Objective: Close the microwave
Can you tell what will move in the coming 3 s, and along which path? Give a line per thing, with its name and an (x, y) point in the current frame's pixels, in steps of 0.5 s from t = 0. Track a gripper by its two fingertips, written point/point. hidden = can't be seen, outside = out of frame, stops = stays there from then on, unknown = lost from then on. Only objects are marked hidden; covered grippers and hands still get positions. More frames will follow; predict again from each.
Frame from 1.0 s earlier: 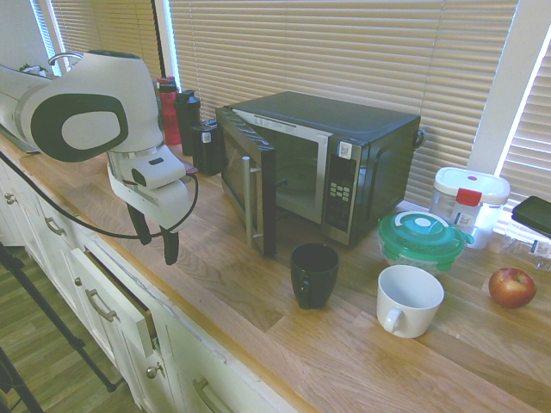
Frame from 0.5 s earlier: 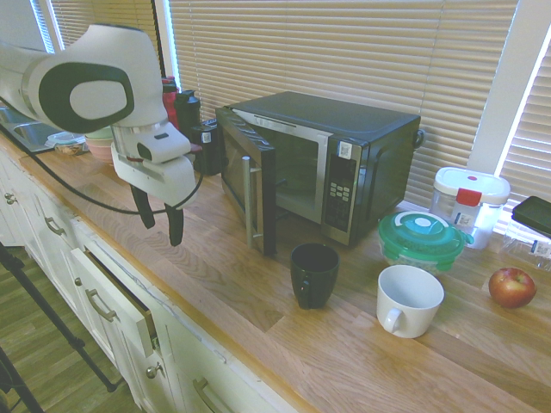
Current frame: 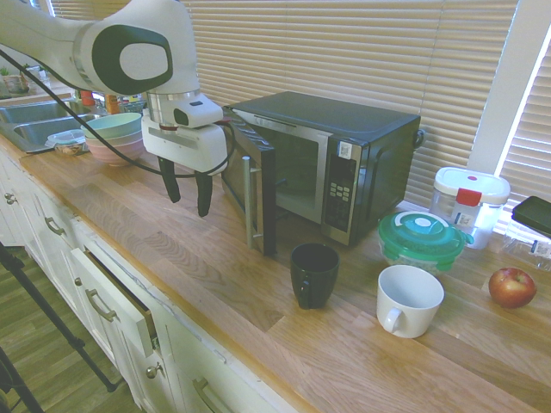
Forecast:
microwave door: (245, 179) (245, 179) (258, 173) (268, 170) stops
gripper: (204, 210)/(179, 198) (230, 190)/(203, 181) (273, 180)/(245, 172) (295, 169)/(266, 162) (293, 174)/(265, 167) (265, 189)/(237, 180) (234, 243)/(207, 231)

